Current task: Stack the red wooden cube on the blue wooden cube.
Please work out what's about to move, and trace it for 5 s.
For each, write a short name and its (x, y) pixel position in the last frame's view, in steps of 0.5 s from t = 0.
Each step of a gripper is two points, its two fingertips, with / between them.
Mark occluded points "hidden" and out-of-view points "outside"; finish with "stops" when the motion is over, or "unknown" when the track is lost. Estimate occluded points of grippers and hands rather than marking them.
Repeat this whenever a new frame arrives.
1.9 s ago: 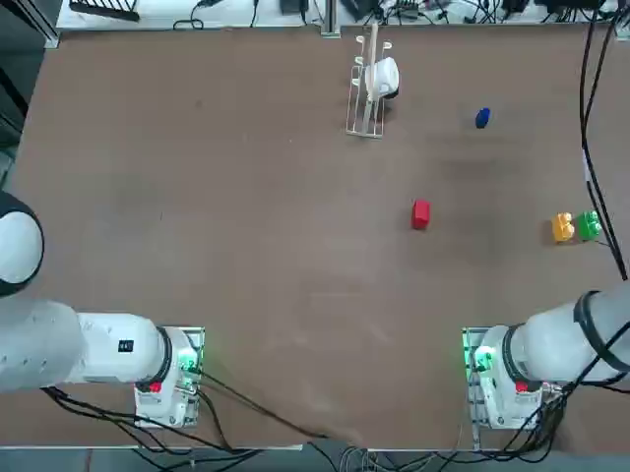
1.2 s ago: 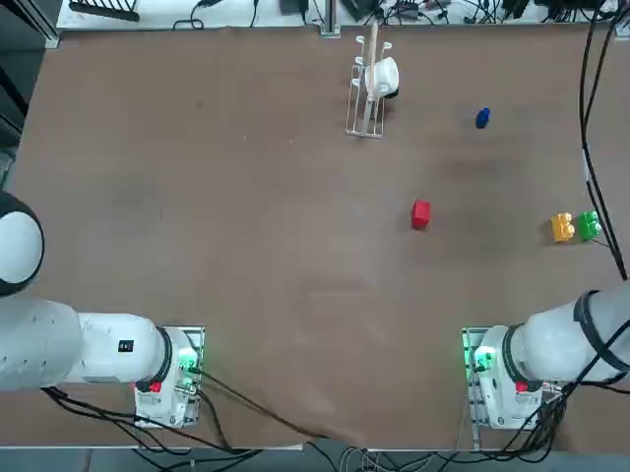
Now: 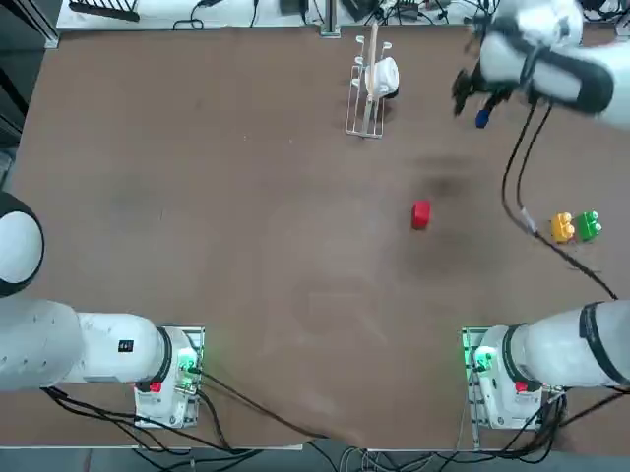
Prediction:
red wooden cube: (420, 214) (420, 214) (420, 214) (420, 214) (420, 214) (420, 214) (421, 209) (424, 190) (427, 170) (453, 121) (483, 88)
right gripper: (457, 114)/(485, 115) (433, 155)/(460, 159) (418, 178)/(444, 182) (411, 191)/(437, 195) (411, 198)/(437, 203) (410, 207)/(434, 211) (409, 209)/(432, 212) (412, 191)/(434, 193) (416, 173)/(435, 174) (441, 125)/(460, 124) (470, 95)/(490, 91)

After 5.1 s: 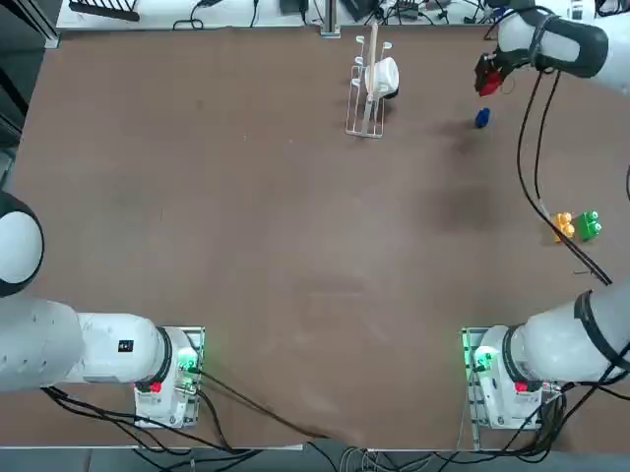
red wooden cube: (490, 83) (493, 91) (496, 97) (495, 97) (490, 103) stops
right gripper: (477, 89)/(497, 85) (481, 97)/(500, 93) (484, 104)/(503, 99) (483, 104)/(502, 99) (479, 108)/(498, 104) stops

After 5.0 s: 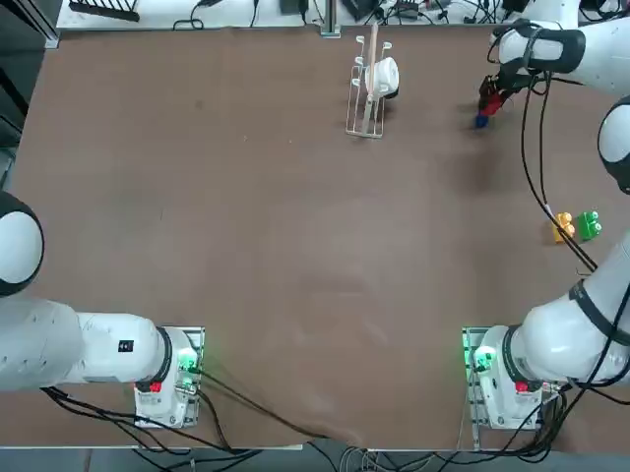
right gripper: (479, 108)/(498, 104) (480, 109)/(500, 104) (480, 109)/(500, 104) (480, 109)/(500, 104) (480, 109)/(500, 104) (480, 109)/(500, 104) (479, 108)/(502, 105) (480, 107)/(503, 104) (484, 93)/(508, 90) (491, 75)/(516, 70) outside

